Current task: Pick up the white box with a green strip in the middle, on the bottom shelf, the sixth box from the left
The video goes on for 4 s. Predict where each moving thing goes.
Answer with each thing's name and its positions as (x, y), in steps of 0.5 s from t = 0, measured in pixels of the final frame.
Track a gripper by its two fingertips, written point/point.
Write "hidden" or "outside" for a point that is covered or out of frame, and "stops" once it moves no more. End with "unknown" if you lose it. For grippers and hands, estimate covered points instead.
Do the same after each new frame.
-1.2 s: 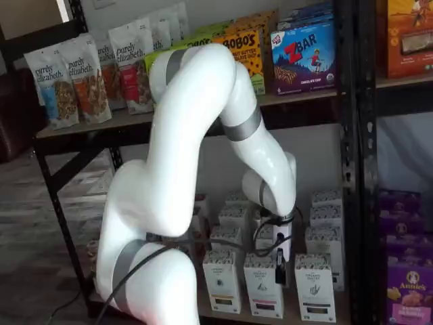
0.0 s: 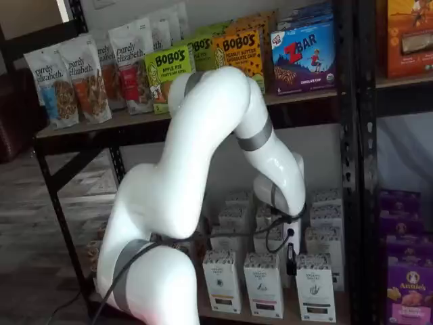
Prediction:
white box with green strip: (315, 288) (315, 288) (315, 288) (315, 288) (315, 288) (315, 289) (315, 292) (312, 301) (304, 307)
gripper: (291, 271)/(292, 248) (297, 273)/(297, 250) (301, 277)/(302, 254) (304, 281)/(304, 259) (305, 284)/(305, 261) (305, 282)/(305, 265) (303, 282)/(304, 268) (301, 292)/(302, 278) (290, 296)/(291, 281)

